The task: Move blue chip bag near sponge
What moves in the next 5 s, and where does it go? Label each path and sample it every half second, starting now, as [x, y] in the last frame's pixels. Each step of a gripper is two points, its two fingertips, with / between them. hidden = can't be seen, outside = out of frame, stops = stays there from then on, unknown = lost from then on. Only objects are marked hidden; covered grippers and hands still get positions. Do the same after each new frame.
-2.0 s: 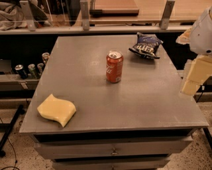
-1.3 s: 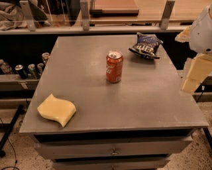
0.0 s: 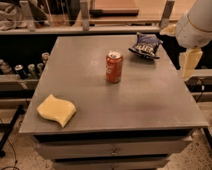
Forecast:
blue chip bag: [146, 46] [146, 46] [146, 46] [146, 46] [146, 46] [146, 46] [146, 46] [146, 46] [145, 45] [144, 43] [146, 40]
robot gripper: [160, 33]/[184, 81] [159, 28]/[185, 76] [154, 16]/[184, 62] [143, 20]/[176, 57] [133, 23]/[169, 53] [130, 26]/[165, 53] [127, 30]/[161, 54] [127, 33]/[159, 55] [130, 37]/[154, 54] [134, 40]/[150, 52] [138, 37]/[150, 46]

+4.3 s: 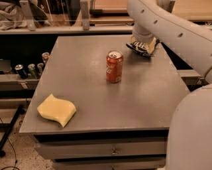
blue chip bag: [144, 44] [146, 41] [148, 38] [150, 33] [151, 28] [147, 28] [143, 25] [139, 22] [138, 22] [124, 19] [105, 20]
robot gripper: [132, 41]/[149, 53] [136, 38]/[150, 48] [140, 35]/[150, 43] [145, 30]/[152, 37] [147, 25]/[155, 32] [147, 25]/[156, 33] [147, 23]/[157, 32] [147, 21]/[156, 30] [145, 21]/[155, 29] [133, 18]/[143, 26] [117, 18]/[127, 27]

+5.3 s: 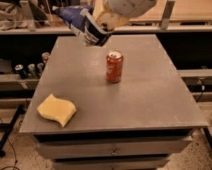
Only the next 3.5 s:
blue chip bag: [86, 25] [74, 28] [60, 40] [47, 55] [38, 65] [36, 71] [40, 75] [48, 87]
robot gripper: [99, 23]/[109, 31] [87, 27]/[98, 33] [72, 40]/[83, 45] [59, 54]/[70, 58] [50, 64]/[62, 67] [48, 69]/[59, 73] [49, 73]/[61, 76] [37, 77]/[66, 78]

